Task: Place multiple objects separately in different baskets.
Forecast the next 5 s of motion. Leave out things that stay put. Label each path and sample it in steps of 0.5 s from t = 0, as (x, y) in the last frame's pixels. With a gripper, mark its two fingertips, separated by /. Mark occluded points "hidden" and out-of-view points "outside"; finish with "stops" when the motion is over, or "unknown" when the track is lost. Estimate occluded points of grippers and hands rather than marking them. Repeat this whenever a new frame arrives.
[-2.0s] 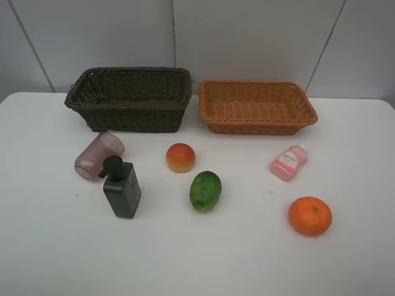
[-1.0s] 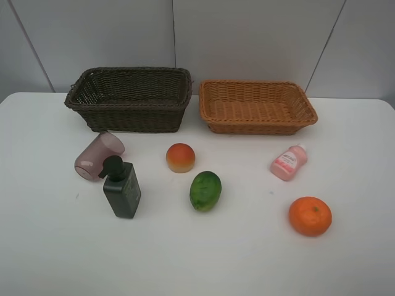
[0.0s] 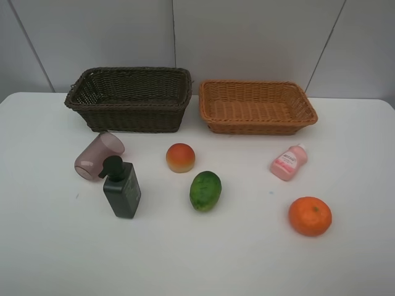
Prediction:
black robot gripper: outside outside outside outside (378, 141)/(394, 144) (282, 129)/(309, 130) (223, 144)/(266, 129) (196, 164)/(248, 158) (183, 187)/(235, 187) (180, 194)/(230, 195) (183, 197)/(231, 196)

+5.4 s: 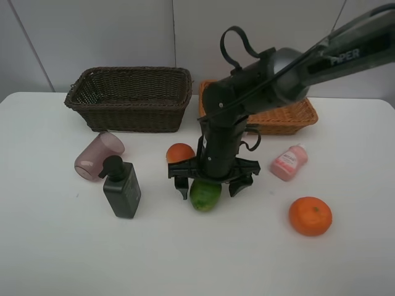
green mango: (206, 191) (206, 191) (209, 193) (210, 193) (210, 170) (237, 115) (265, 81) (275, 79) (271, 93) (265, 96) (266, 98)
black robot gripper: (185, 199)/(232, 197) (185, 197)/(231, 194) (192, 198)/(226, 195) (193, 199)/(226, 195) (192, 176)/(226, 170) (219, 122)/(253, 113) (249, 85)/(280, 80) (260, 81)/(288, 79) (258, 94)/(284, 94) (255, 96)/(288, 96) (259, 82)/(297, 81)

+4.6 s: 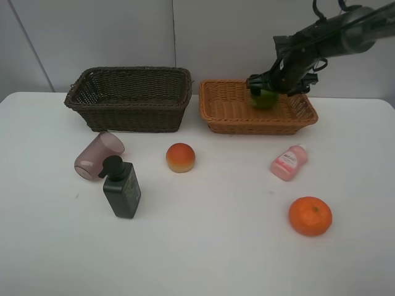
black robot gripper: (254, 96)/(288, 96) (260, 82)/(298, 80) (270, 110)/(312, 104) (280, 137)/(326, 128) (285, 162)/(332, 151) (286, 186)/(335, 175) (287, 204)/(336, 194) (287, 214)/(335, 204) (288, 225)/(333, 213) (287, 227)/(333, 214) (291, 231)/(333, 216)

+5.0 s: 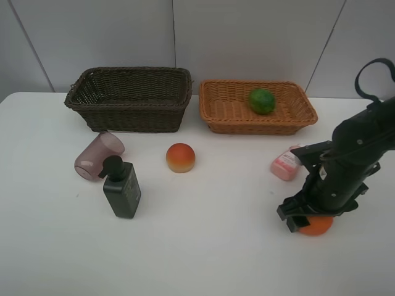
orange: (312, 216) (312, 216) (312, 216) (317, 200) (303, 129) (295, 92) (294, 85) (292, 92) (294, 109) stops
black robot gripper: (292, 232)/(333, 216) (292, 232)/(333, 216) (292, 232)/(333, 216) (294, 215)/(337, 201) (279, 142)/(321, 128) (273, 103)/(309, 91) (275, 95)/(307, 85) (274, 99)/(306, 91) (271, 99)/(307, 91) (266, 97)/(304, 93) (265, 101)/(306, 104)

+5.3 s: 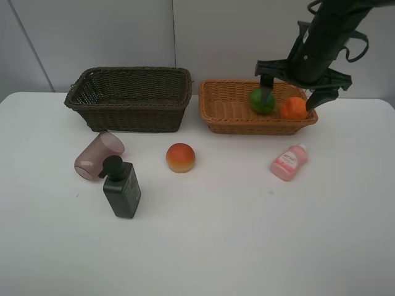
small pink bottle: (289, 162) (289, 162) (289, 162) (289, 162) (289, 162) (289, 162) (291, 163) (294, 165) (297, 158) (301, 144) (296, 125)
black robot gripper: (264, 104)/(308, 110) (261, 120)/(305, 134) (262, 136)/(304, 151) (266, 147)/(307, 168) (268, 151)/(307, 172) (271, 158)/(309, 178) (274, 161)/(308, 179) (278, 163)/(305, 177) (281, 158)/(307, 167) (284, 148)/(312, 149) (279, 132)/(308, 127)

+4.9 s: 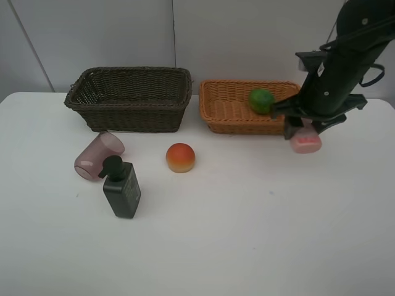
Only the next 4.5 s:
small pink bottle: (305, 133) (251, 86) (198, 53) (163, 49) (158, 64) (156, 75) hidden hidden hidden hidden
black robot gripper: (287, 139)/(317, 134) (236, 96)/(265, 89) (188, 66)/(210, 59) (157, 66)/(169, 58) (150, 80)/(160, 70) (145, 87)/(155, 75) (141, 88)/(152, 74) (141, 89)/(153, 75) (152, 81)/(168, 72) (183, 70)/(199, 70)

